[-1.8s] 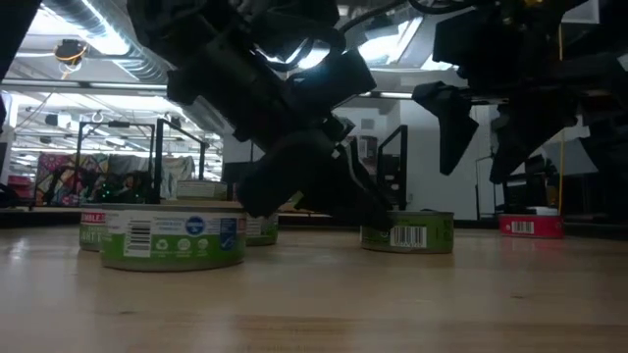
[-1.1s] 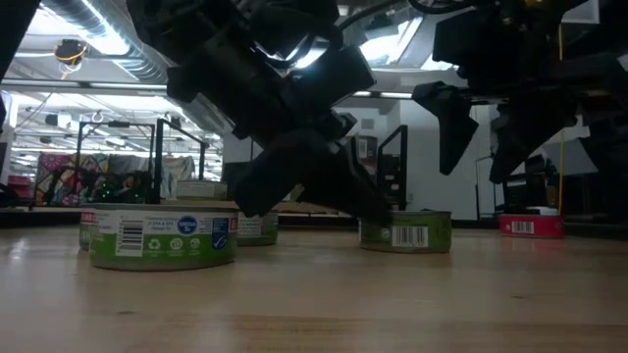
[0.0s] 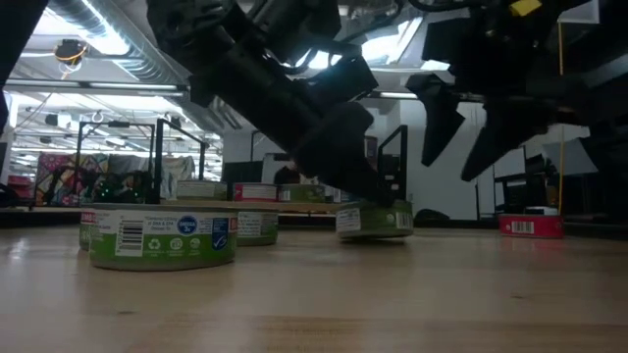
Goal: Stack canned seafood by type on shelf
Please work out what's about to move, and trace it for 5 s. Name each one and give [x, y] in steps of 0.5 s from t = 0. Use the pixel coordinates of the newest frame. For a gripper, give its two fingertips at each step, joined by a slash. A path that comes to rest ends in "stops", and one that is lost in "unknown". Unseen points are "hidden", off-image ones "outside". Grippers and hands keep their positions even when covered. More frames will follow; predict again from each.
green tuna can: [375, 220] [378, 214] [377, 214] [375, 214] [379, 213] [379, 213] [378, 213] [381, 212] [381, 211] [372, 204] [338, 169]
robot's left gripper: [390, 199]/[390, 199] [396, 188]/[396, 188] [394, 188]/[394, 188] [393, 188]/[393, 188] [396, 185]/[396, 185] [395, 185]/[395, 185] [396, 184]/[396, 184] [397, 183]/[397, 183] [400, 179]/[400, 179] [382, 178]/[389, 176] [332, 96]/[337, 89]
robot's right gripper: [465, 180]/[426, 166] [443, 174]/[414, 157] [446, 194]/[421, 173] [437, 199]/[418, 171] [430, 200]/[413, 170] [424, 228]/[407, 192] [419, 221]/[404, 185] [414, 223]/[398, 186] [407, 222]/[395, 191] [399, 216]/[391, 194] [355, 173]/[350, 153]

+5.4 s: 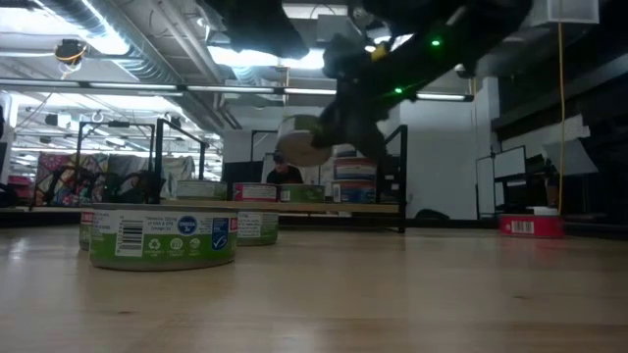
green tuna can: [304, 141] [299, 141] [293, 166] [298, 168] [299, 168] [299, 168] [298, 169] [298, 170] [303, 173] stops
robot's left gripper: [304, 60]/[307, 55] [304, 62]/[306, 59] [304, 62]/[306, 59] [303, 63]/[305, 61] [288, 97]/[290, 96] [284, 137]/[286, 138] [284, 154]/[286, 156] [290, 157]/[292, 159] [294, 163]/[296, 165] [292, 163]/[295, 164] [299, 145]/[301, 146]
robot's right gripper: [315, 143]/[316, 129] [308, 143]/[310, 132] [304, 169]/[305, 156] [307, 173]/[308, 160] [308, 174]/[309, 160] [308, 175]/[308, 160] [307, 176]/[308, 158] [307, 178]/[308, 156] [307, 178]/[308, 156] [306, 178]/[308, 156] [307, 168]/[310, 145]

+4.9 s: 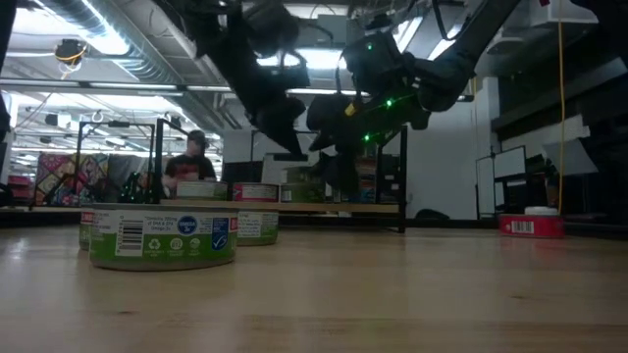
robot's left gripper: [297, 154]/[299, 155] [277, 111]/[280, 110] [136, 101]/[133, 93] [32, 109]/[17, 96] outside outside outside outside outside outside [43, 184]/[43, 184]
robot's right gripper: [309, 174]/[311, 151] [292, 146]/[296, 121] [277, 137]/[281, 109] [269, 143]/[270, 114] [269, 143]/[270, 114] [269, 143]/[270, 114] [269, 143]/[270, 114] [269, 143]/[270, 114] [270, 145]/[271, 116] [279, 177]/[272, 147] [279, 177]/[272, 147]

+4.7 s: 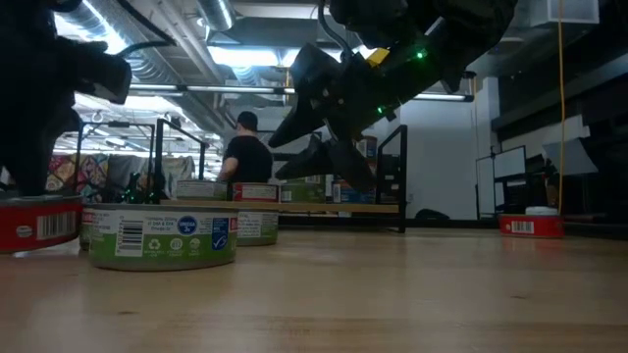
green tuna can: [243, 227] [248, 227] [256, 227] stops
red seafood can: [20, 225] [36, 217] [62, 214] [93, 209] [137, 203] [190, 194] [201, 189] [204, 188] [212, 184] [223, 180] [237, 176]
robot's left gripper: [32, 194]/[32, 194] [52, 183]/[52, 183] [79, 180]/[79, 180] [106, 179]/[106, 179] [144, 174]/[144, 174] [187, 167]/[187, 167] [198, 165]/[198, 165] [200, 164]/[200, 164] [210, 159]/[210, 159] [219, 155]/[219, 155] [234, 150]/[234, 150]
robot's right gripper: [279, 177]/[272, 147] [279, 177]/[272, 147] [269, 179]/[256, 149] [266, 177]/[250, 147] [277, 177]/[270, 148] [282, 175]/[277, 146] [268, 171]/[276, 162] [254, 149]/[269, 161] [257, 152]/[269, 160] [289, 129]/[298, 133] [326, 139]/[330, 140]

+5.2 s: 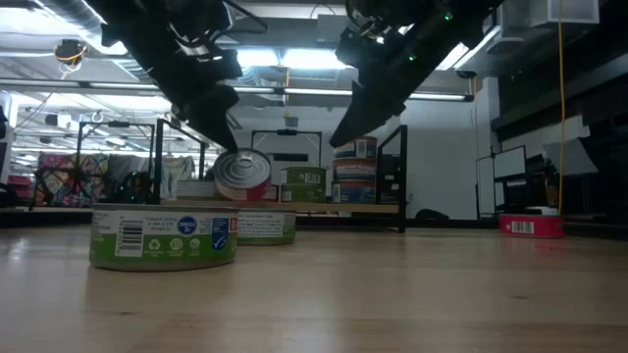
red seafood can: [242, 175] [249, 168] [251, 164] [252, 167] [252, 170] stops
robot's left gripper: [236, 150]/[236, 150] [244, 143]/[244, 143] [247, 139]/[247, 139] [242, 144]/[242, 144] [243, 159]/[243, 159] [246, 159]/[247, 159] [267, 104]/[274, 102] [284, 68]/[288, 56] [236, 52]/[232, 31] [160, 74]/[159, 42] [99, 145]/[124, 119]
robot's right gripper: [333, 145]/[336, 145] [332, 145]/[336, 145] [332, 145]/[336, 145] [332, 144]/[335, 145] [332, 145]/[335, 145] [332, 145]/[335, 145] [339, 143]/[341, 144] [342, 140]/[340, 145] [351, 131]/[338, 133] [349, 127]/[336, 130] [338, 116]/[316, 115]

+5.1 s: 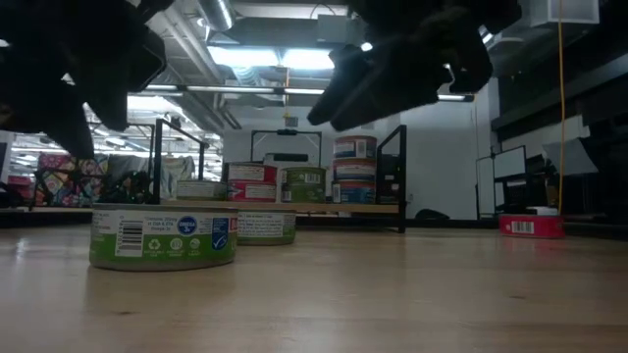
green Bumble Bee tuna can: [163, 237] [163, 237] [166, 238] [176, 241] [173, 242] [201, 237] [210, 236] [214, 235] [233, 233] stops
robot's left gripper: [87, 155]/[114, 129] [68, 188]/[100, 167] [88, 235]/[121, 214] [108, 234]/[116, 229] [122, 230]/[122, 230] [156, 217]/[156, 217] [165, 209]/[165, 209] [168, 206]/[168, 206] [190, 204]/[190, 204] [195, 204]/[195, 204] [187, 212]/[187, 212]
robot's right gripper: [333, 126]/[310, 122] [303, 175]/[283, 163] [283, 171]/[267, 159] [290, 178]/[272, 165] [294, 182]/[273, 167] [302, 180]/[272, 164] [303, 183]/[273, 165] [335, 210]/[291, 180] [331, 196]/[283, 149] [299, 235]/[266, 182] [303, 241]/[267, 184]

